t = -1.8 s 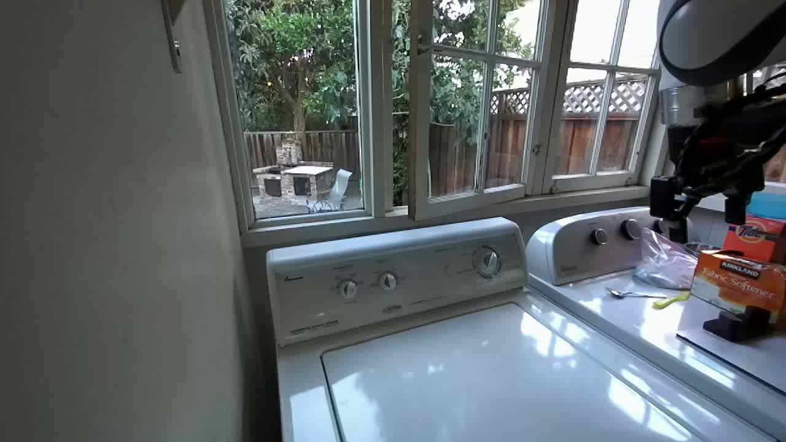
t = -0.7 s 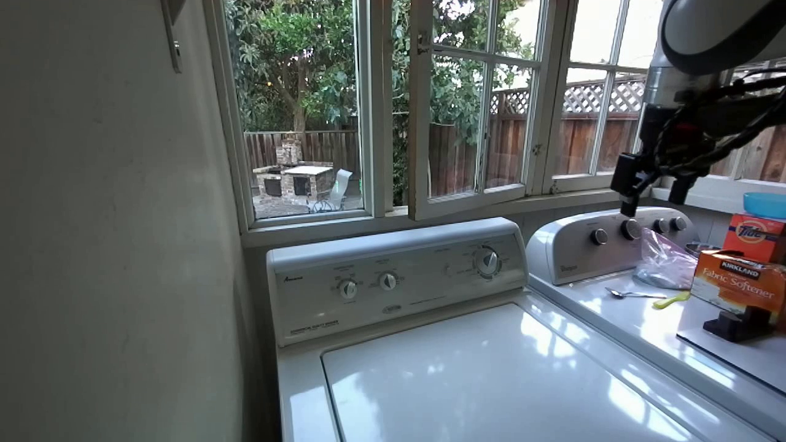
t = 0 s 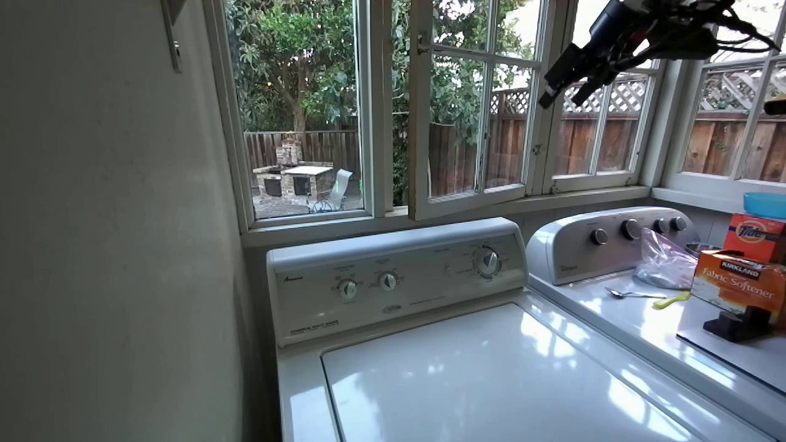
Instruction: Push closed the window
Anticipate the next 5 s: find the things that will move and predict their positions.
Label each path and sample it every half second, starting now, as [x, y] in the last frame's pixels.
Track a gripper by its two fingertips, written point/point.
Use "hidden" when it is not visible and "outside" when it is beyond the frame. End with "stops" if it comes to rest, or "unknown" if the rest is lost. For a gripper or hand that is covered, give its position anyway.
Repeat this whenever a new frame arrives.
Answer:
gripper: [574, 105]/[543, 108] [564, 91]/[534, 93] [537, 56]/[507, 58] [493, 27]/[463, 24] [493, 29]/[463, 27] [489, 26]/[459, 25] [477, 28]/[447, 25] [471, 23]/[440, 18] [464, 32]/[435, 24] [457, 36]/[429, 27] [447, 42]/[432, 37]

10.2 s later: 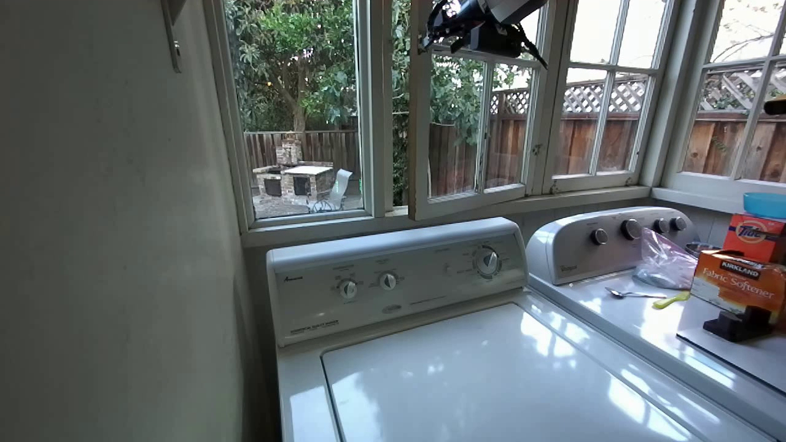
gripper: [451, 50]/[426, 46] [451, 50]/[426, 46] [451, 50]/[426, 46] [451, 50]/[426, 46] [448, 50]/[421, 44] [435, 46]/[408, 37] [436, 33]/[410, 23] [445, 31]/[417, 24] [446, 39]/[419, 36] [442, 45]/[427, 46] [430, 48]/[426, 48]

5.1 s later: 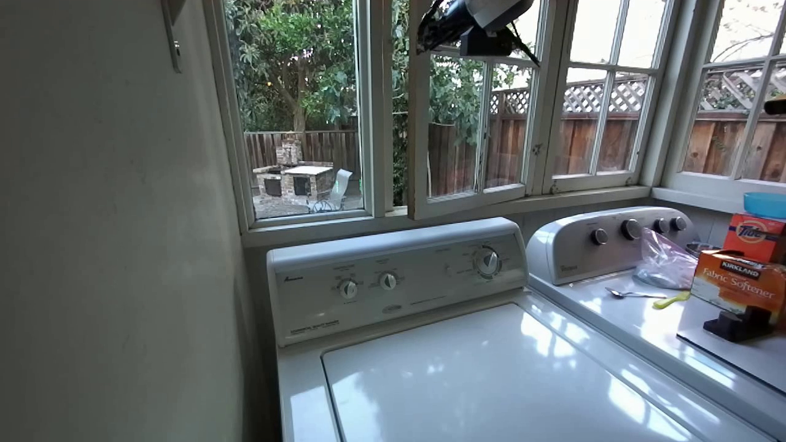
gripper: [430, 48]/[426, 48] [433, 48]/[429, 47] [434, 47]/[431, 44] [430, 48]/[427, 44] [431, 48]/[427, 44] [431, 48]/[427, 44] [431, 48]/[427, 44] [428, 48]/[425, 45] [417, 50]/[414, 46] [409, 52]/[406, 48] [407, 53]/[405, 49]

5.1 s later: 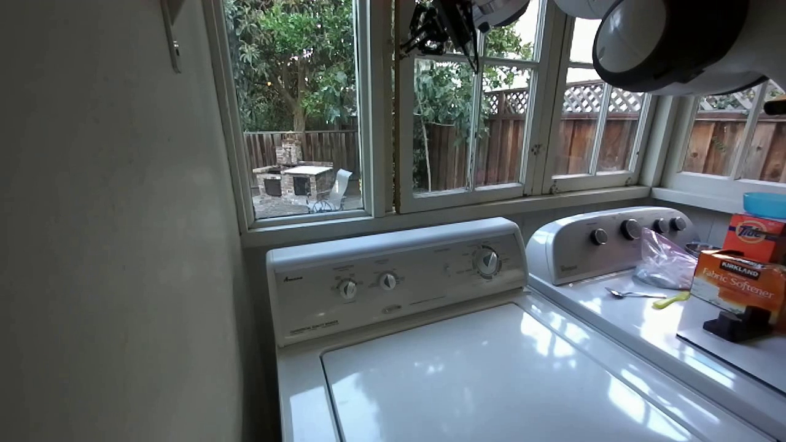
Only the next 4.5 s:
gripper: [407, 53]/[405, 49] [402, 55]/[400, 50] [398, 55]/[397, 51] [396, 56]/[395, 51] [397, 55]/[393, 41] [413, 59]/[402, 28] [424, 62]/[409, 34] [429, 54]/[411, 27] [459, 40]/[435, 18] [503, 15]/[471, 4]

